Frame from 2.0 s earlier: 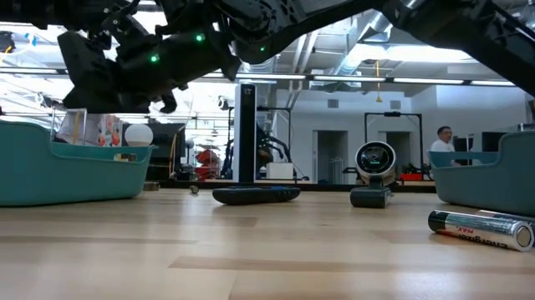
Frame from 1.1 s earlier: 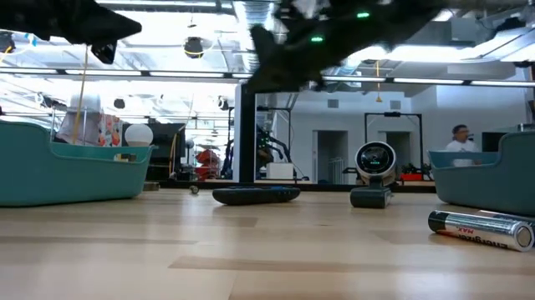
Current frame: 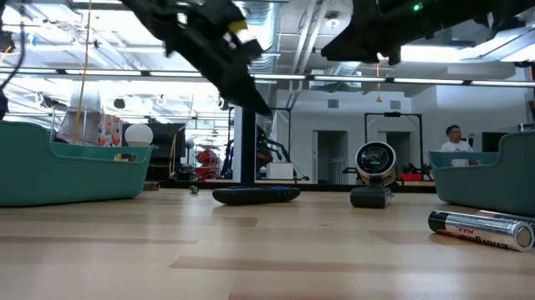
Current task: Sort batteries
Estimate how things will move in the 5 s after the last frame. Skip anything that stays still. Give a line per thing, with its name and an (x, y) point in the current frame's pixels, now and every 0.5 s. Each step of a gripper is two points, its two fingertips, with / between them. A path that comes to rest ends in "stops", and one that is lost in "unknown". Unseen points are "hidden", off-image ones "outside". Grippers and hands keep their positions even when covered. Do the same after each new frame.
robot's left gripper: (270, 118)/(270, 117) (276, 165)/(276, 165) (274, 183)/(274, 183) (263, 185)/(261, 185) (264, 191)/(262, 191) (264, 191)/(261, 191) (262, 192)/(258, 193) (270, 190)/(264, 192) (272, 189)/(267, 192) stops
robot's right gripper: (320, 54)/(327, 58) (323, 40)/(328, 45) stops

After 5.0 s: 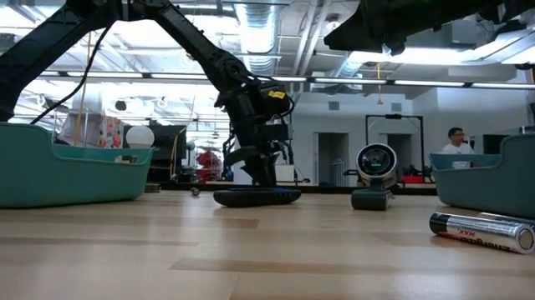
robot's left gripper: (273, 189)/(270, 191) (273, 189)/(268, 192) (271, 190)/(267, 192) (270, 190)/(267, 192) (272, 190)/(267, 192) (273, 189)/(269, 192) (275, 188)/(272, 191) (277, 167)/(274, 166) (277, 162)/(274, 159) (278, 177)/(274, 175) (276, 184)/(272, 183)
robot's right gripper: (323, 40)/(328, 44) (323, 40)/(328, 45) (322, 38)/(328, 43) (322, 39)/(328, 44) (317, 56)/(323, 61) stops

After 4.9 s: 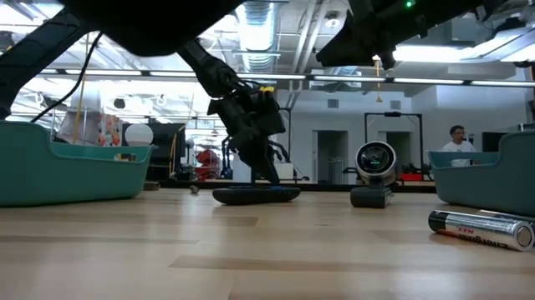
robot's left gripper: (276, 183)/(272, 182) (271, 187)/(267, 186) (272, 184)/(268, 184) (273, 185)/(268, 185) (273, 187)/(268, 188) (270, 189)/(265, 189) (270, 189)/(266, 189) (269, 191)/(265, 191) (269, 190)/(264, 191) (273, 188)/(268, 189) (274, 187)/(270, 188)
robot's right gripper: (316, 60)/(322, 65) (316, 60)/(322, 65) (316, 60)/(322, 65) (315, 63)/(321, 68) (315, 62)/(321, 67) (315, 62)/(321, 67) (315, 62)/(321, 67) (314, 63)/(320, 68) (312, 80)/(319, 86) (297, 123)/(305, 126) (293, 160)/(300, 159)

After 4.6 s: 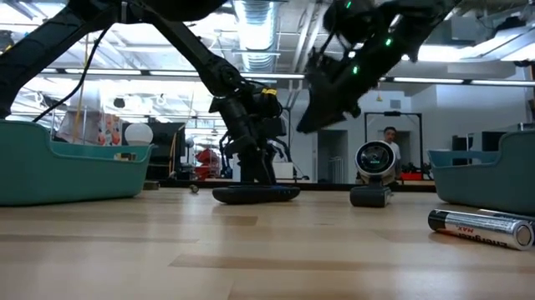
robot's right gripper: (297, 133)/(305, 134) (293, 169)/(300, 167) (293, 193)/(300, 190) (292, 192)/(300, 190) (285, 190)/(292, 189) (284, 190)/(291, 189) (283, 190)/(291, 189) (284, 190)/(291, 189) (282, 189)/(289, 188) (282, 189)/(289, 188) (280, 172)/(287, 172)

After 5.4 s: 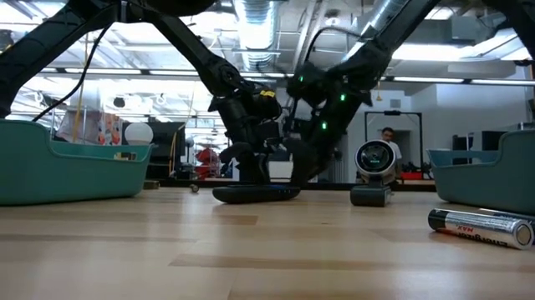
robot's right gripper: (290, 188)/(297, 187) (287, 192)/(294, 190) (282, 189)/(290, 188) (294, 192)/(302, 189) (290, 188)/(298, 186) (282, 196)/(291, 194) (277, 194)/(287, 193) (279, 189)/(289, 188) (278, 136)/(287, 137) (293, 46)/(301, 50) outside/(318, 2)

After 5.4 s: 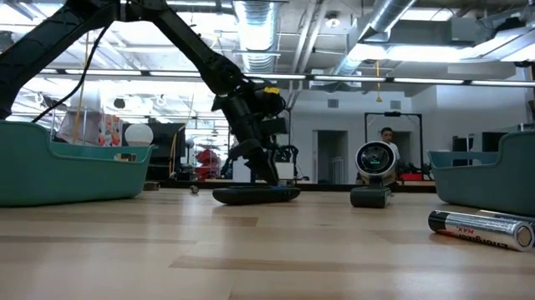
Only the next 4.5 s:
small cylindrical battery: (279, 184) (321, 136) (367, 94) (421, 76) hidden hidden hidden hidden hidden hidden
robot's left gripper: (277, 186)/(276, 187) (306, 137)/(304, 137) (359, 97)/(358, 96) (425, 85)/(425, 84) (476, 120)/(479, 119) (468, 126)/(477, 121) (410, 72)/(411, 71) (261, 51)/(261, 50) (190, 55)/(190, 55) (174, 68)/(173, 68)
robot's right gripper: outside outside outside outside outside outside outside outside/(314, 4) (267, 121)/(271, 122) (256, 169)/(259, 167)

